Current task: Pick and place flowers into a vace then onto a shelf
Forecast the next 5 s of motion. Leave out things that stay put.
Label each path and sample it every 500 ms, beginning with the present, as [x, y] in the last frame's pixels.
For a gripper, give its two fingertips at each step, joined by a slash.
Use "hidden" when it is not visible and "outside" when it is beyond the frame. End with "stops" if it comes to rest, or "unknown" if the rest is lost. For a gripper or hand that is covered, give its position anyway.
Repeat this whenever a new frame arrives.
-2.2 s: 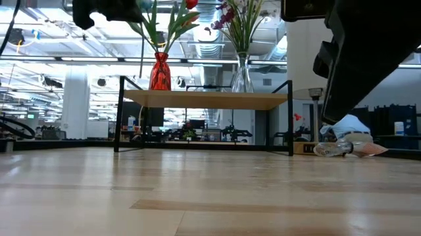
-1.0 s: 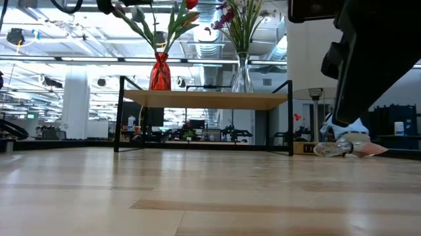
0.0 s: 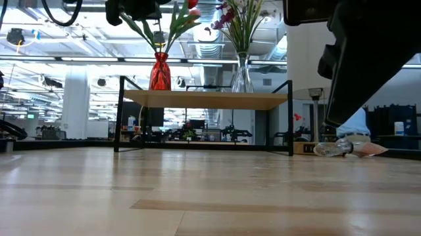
robot's left gripper: [161, 16]/[161, 16] [159, 18]/[164, 17] [155, 23]/[166, 21] [153, 14]/[159, 12] [158, 11]/[158, 11] [162, 26]/[162, 26] [162, 33]/[162, 33] [164, 35]/[168, 34] [161, 34]/[171, 32] [155, 28]/[165, 26] [150, 21]/[161, 20]

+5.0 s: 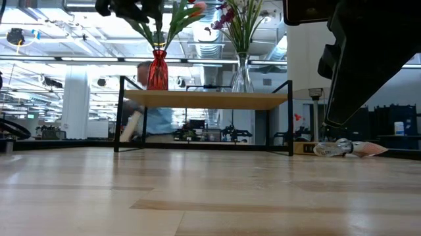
red glass vase: [158, 71] [158, 71] [158, 71] [158, 71] [159, 72] [162, 73] [164, 74] stops
robot's left gripper: [150, 21]/[161, 20] [150, 9]/[161, 5] [137, 54]/[138, 54] [140, 66]/[140, 66] [150, 71]/[150, 71] [154, 77]/[154, 77] [160, 79]/[160, 79] [168, 75]/[168, 75] [171, 2]/[171, 2] outside outside
robot's right gripper: [337, 119]/[334, 122] [338, 120]/[335, 123] [332, 122]/[330, 124] [332, 121]/[330, 123] [320, 118]/[319, 120] [325, 132]/[325, 134] [324, 132]/[323, 134] [323, 138]/[322, 138] [343, 56]/[342, 56] outside outside

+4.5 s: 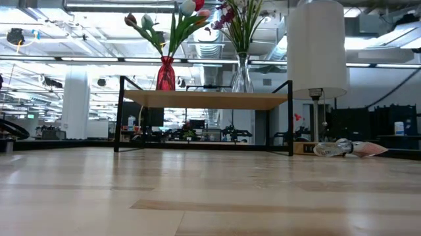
robot's left gripper: outside outside outside outside outside [111, 30]/[111, 30] [112, 61]/[112, 61] stops
robot's right gripper: outside outside outside outside [339, 7]/[339, 7] [332, 35]/[332, 35] [330, 56]/[330, 56] stops

